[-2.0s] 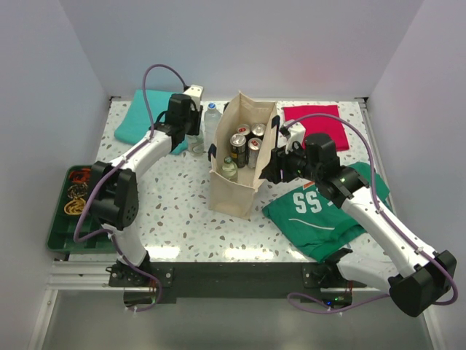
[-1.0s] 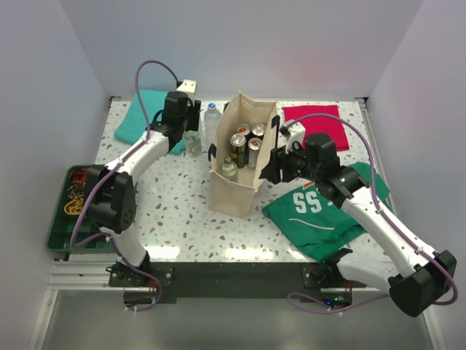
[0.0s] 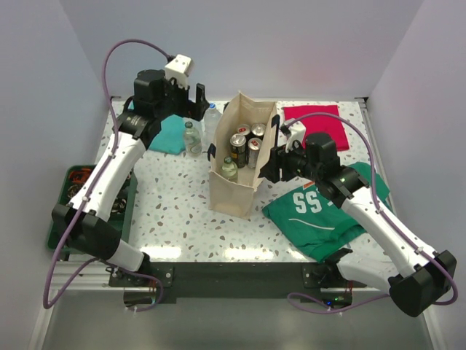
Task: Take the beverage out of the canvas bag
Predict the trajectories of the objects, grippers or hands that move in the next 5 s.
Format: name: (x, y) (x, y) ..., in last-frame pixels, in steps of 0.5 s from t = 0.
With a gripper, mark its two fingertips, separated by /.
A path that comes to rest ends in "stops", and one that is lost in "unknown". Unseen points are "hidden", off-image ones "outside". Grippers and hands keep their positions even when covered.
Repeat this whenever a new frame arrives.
robot's left gripper: (184, 95)/(208, 104) (212, 106)/(234, 122) (221, 112)/(241, 131) (233, 122)/(251, 143) (227, 125)/(247, 145) (224, 138)/(243, 157) (226, 146)/(244, 163) (226, 153)/(244, 170) (228, 155)/(246, 171) (227, 159)/(244, 174) (227, 159)/(245, 174)

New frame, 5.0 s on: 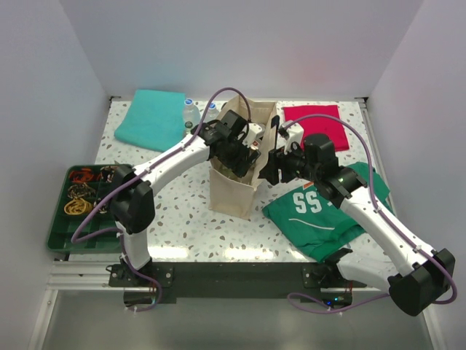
robot's left gripper: (227, 159)/(245, 174) (231, 161)/(240, 169) (231, 161)/(240, 169) (230, 161)/(239, 169) (232, 161)/(238, 166) (232, 161)/(238, 166) (231, 163)/(236, 168) (230, 163)/(235, 168) (231, 155)/(236, 160) stops

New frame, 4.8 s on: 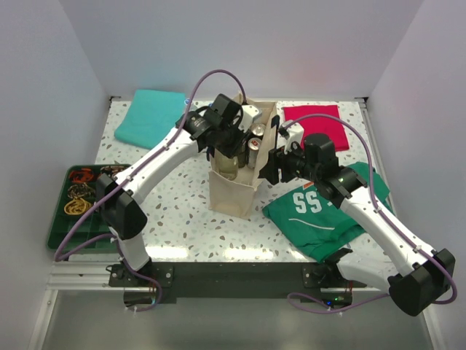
clear glass bottle with green cap: (228, 162) (231, 168) (234, 170) (234, 170) (234, 171) (233, 171) (231, 170) (230, 168) (230, 165) (231, 167) (232, 170)
robot's left gripper: (232, 148)/(237, 154) (234, 158)/(239, 163) (237, 160)/(243, 165) (234, 160)/(243, 168) (232, 161)/(241, 169) (233, 162)/(240, 168) (233, 162)/(239, 167) (233, 152)/(239, 157) (232, 149)/(238, 154) (232, 159)/(238, 164) (233, 160)/(239, 165)

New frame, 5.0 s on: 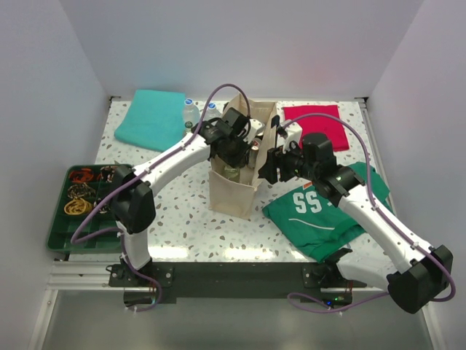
clear glass bottle with green cap: (232, 170) (231, 170) (229, 170) (229, 169) (230, 163) (231, 157) (232, 148) (224, 135) (211, 125) (198, 126) (197, 134)
robot's left gripper: (233, 161)/(239, 165) (231, 161)/(239, 168) (228, 163)/(236, 169) (228, 165)/(234, 170) (231, 154)/(237, 160) (231, 145)/(238, 150) (231, 133)/(238, 138) (222, 114)/(230, 119) (214, 102)/(223, 107) (196, 90)/(206, 95) (189, 106)/(198, 109)

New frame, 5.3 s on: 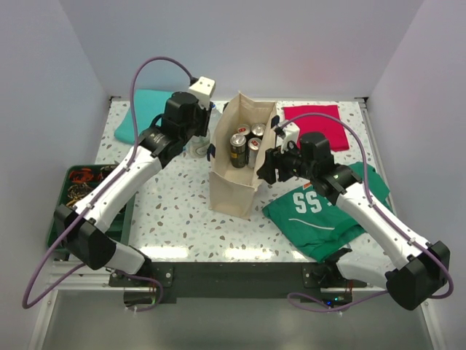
robot's left gripper: (199, 115)/(207, 118) (205, 123)/(213, 126) (208, 125)/(215, 127) (208, 125)/(216, 127) (208, 125)/(215, 126) (198, 121)/(216, 125) (198, 89)/(225, 99) (244, 114)/(262, 132) (241, 126)/(260, 143) (235, 132)/(255, 146) (229, 134)/(249, 147)
robot's right gripper: (257, 172)/(270, 165) (257, 172)/(270, 165) (257, 173)/(269, 166) (257, 173)/(269, 165) (257, 173)/(269, 166) (256, 173)/(269, 166) (258, 170)/(270, 164) (263, 169)/(277, 162) stops

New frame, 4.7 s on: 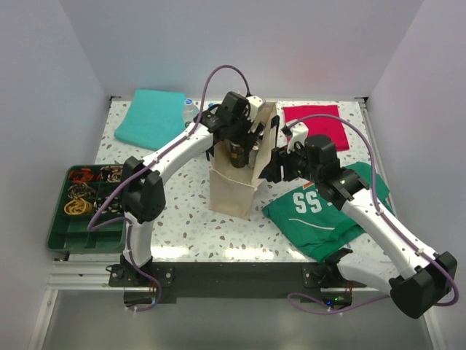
black and yellow can: (238, 150) (238, 150) (238, 150) (238, 150) (238, 150) (239, 149) (240, 145) (240, 141) (240, 134) (234, 122) (214, 111)
robot's left gripper: (233, 131)/(253, 145) (227, 137)/(247, 149) (229, 136)/(248, 147) (232, 138)/(245, 146) (233, 139)/(245, 146) (234, 138)/(246, 146) (233, 131)/(246, 139) (235, 126)/(247, 135) (232, 116)/(246, 125) (224, 104)/(239, 115) (201, 89)/(219, 100)

